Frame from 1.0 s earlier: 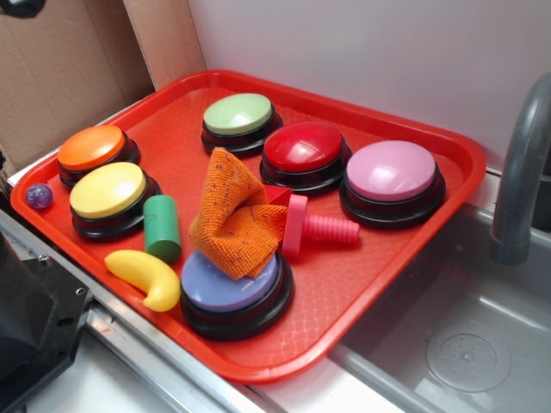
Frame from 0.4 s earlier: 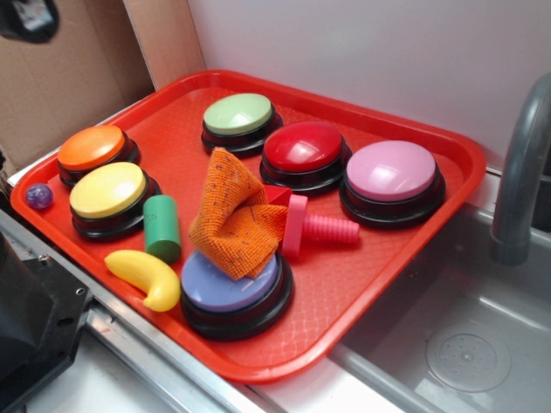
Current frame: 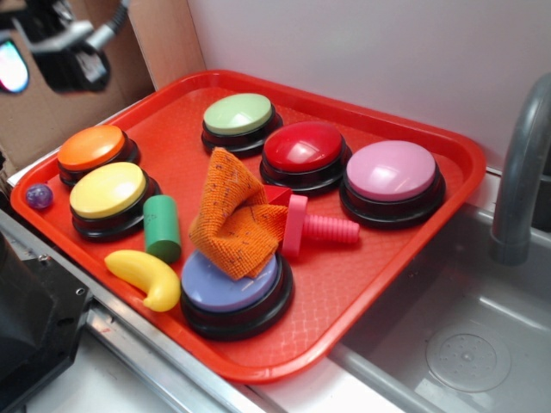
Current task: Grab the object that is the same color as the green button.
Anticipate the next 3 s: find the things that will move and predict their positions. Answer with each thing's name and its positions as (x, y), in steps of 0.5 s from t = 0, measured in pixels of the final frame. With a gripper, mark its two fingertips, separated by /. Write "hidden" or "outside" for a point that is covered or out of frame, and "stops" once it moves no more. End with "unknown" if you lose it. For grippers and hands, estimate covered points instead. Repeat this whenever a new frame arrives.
green cylinder block: (162, 228) (162, 228) (162, 228) (162, 228) (161, 228) (157, 205) (158, 132)
robot's right gripper: (26, 93)/(89, 90) (74, 168)/(148, 152) (107, 213)/(177, 194) (131, 238)/(197, 219) (142, 248)/(198, 229) (146, 232)/(194, 217) (150, 140)/(197, 140)

